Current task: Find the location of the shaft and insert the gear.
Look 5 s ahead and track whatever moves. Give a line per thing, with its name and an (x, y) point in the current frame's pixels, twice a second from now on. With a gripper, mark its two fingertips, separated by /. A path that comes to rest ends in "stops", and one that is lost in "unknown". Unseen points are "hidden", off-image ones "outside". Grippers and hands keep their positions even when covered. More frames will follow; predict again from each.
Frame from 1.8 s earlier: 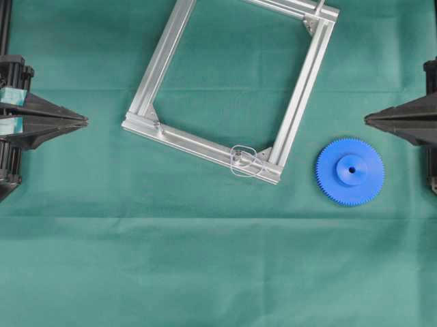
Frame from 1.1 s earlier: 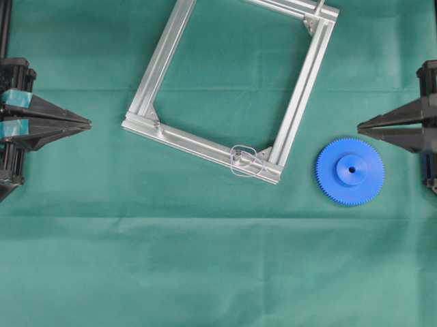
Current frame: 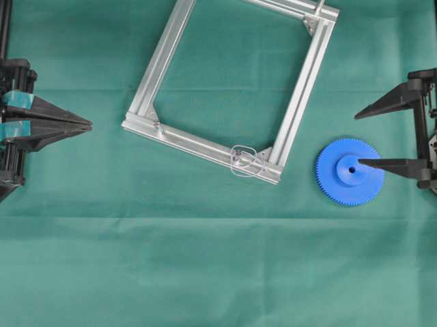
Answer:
robot's right gripper: (352, 165)/(352, 112) (361, 170)/(363, 120) (367, 171)/(371, 123) (357, 176)/(363, 131) (348, 180)/(355, 137) (343, 184)/(351, 143) (338, 187)/(346, 147) (338, 189)/(347, 150) (340, 186)/(347, 155) (342, 185)/(349, 155) (340, 183)/(348, 151)

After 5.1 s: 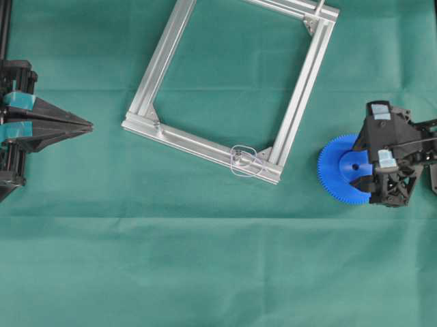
blue plastic gear: (353, 169) (355, 161) (338, 159) (308, 156) (279, 153) (249, 150) (243, 151) (237, 152) (232, 149) (234, 138) (237, 147)
robot's right gripper: (340, 182)/(348, 150) (343, 175)/(351, 141) (323, 172)/(333, 137) (271, 169)/(282, 133) (243, 158)/(255, 123) (232, 158)/(244, 124) (230, 158)/(242, 125) (221, 161)/(233, 127) (214, 153)/(225, 120) (221, 143)/(233, 110) (228, 154)/(239, 121)

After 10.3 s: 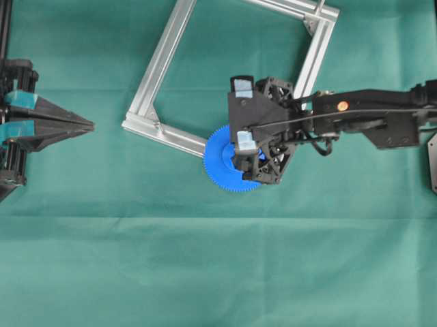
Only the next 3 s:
robot's right gripper: (221, 154)/(235, 112) (222, 155)/(236, 112) (252, 163)/(264, 118) (285, 164)/(296, 119) (298, 168)/(308, 123) (301, 181)/(307, 134) (303, 182)/(309, 135)

